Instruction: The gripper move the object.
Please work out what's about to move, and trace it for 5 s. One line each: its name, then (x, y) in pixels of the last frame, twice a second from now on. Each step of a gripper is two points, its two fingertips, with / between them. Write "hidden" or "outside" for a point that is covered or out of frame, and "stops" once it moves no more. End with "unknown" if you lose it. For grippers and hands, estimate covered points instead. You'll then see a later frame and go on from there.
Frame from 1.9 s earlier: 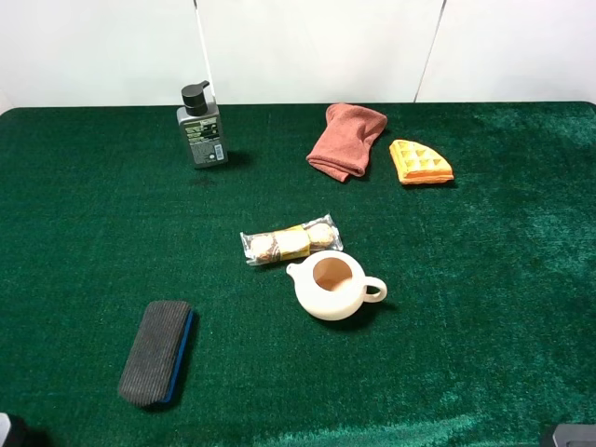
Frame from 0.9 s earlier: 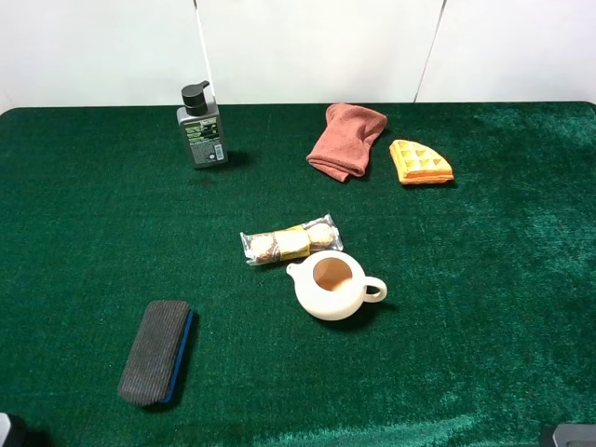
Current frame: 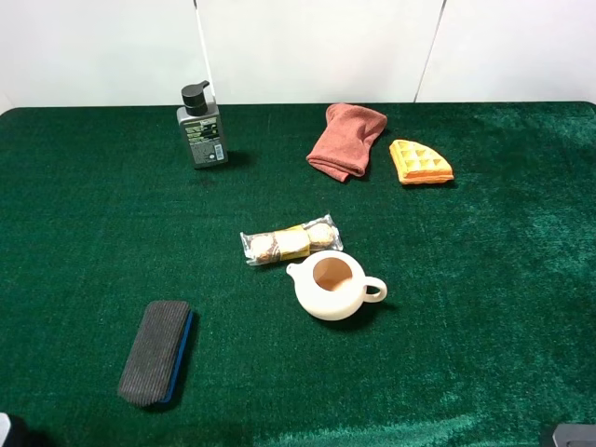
black and blue board eraser: (156, 353) (156, 353) (156, 353) (156, 353) (156, 353) (156, 353) (156, 353) (156, 353) (156, 353) (159, 355) (169, 365)
black robot gripper: outside outside outside (22, 277)/(35, 253) (70, 292)/(86, 274) (79, 298)/(120, 302) (96, 304)/(150, 306) (114, 309)/(180, 310) (132, 315)/(211, 314) (141, 334)/(218, 336) (156, 336)/(209, 336)

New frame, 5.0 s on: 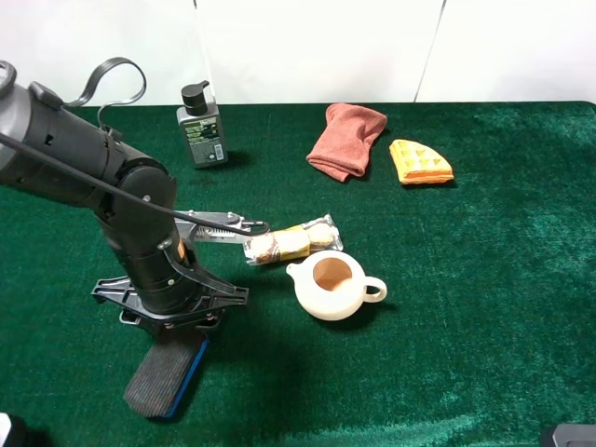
black and blue board eraser: (170, 366) (170, 366) (171, 361) (163, 338) (140, 299) (117, 260) (78, 187) (56, 157) (76, 129) (89, 128) (115, 139)
black robot gripper: (157, 336)/(209, 336) (157, 336)/(209, 336) (158, 330)/(212, 332) (148, 304)/(209, 308) (125, 263)/(191, 270) (101, 221)/(173, 231) (59, 155)/(130, 161) (35, 129)/(100, 131) (56, 106)/(112, 106) (68, 107)/(117, 105) (95, 118)/(139, 116)

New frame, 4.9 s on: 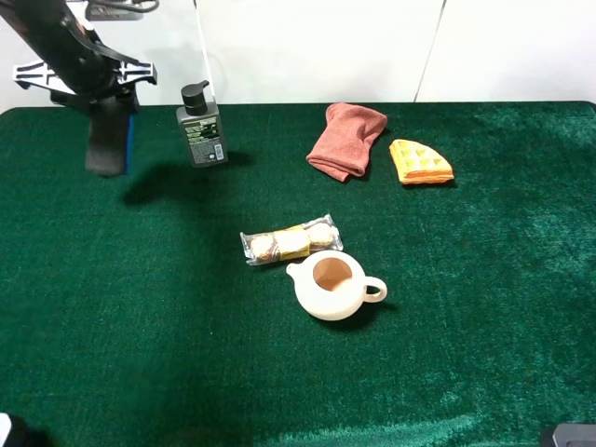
black and blue board eraser: (111, 136) (126, 147) (132, 153) (138, 157) (143, 160) stops
black robot gripper: (91, 115)/(136, 113) (106, 128)/(148, 125) (113, 133)/(153, 130) (113, 137)/(156, 134) (108, 141)/(157, 137) (97, 136)/(151, 132) (59, 109)/(122, 107) (16, 89)/(90, 92) outside outside outside

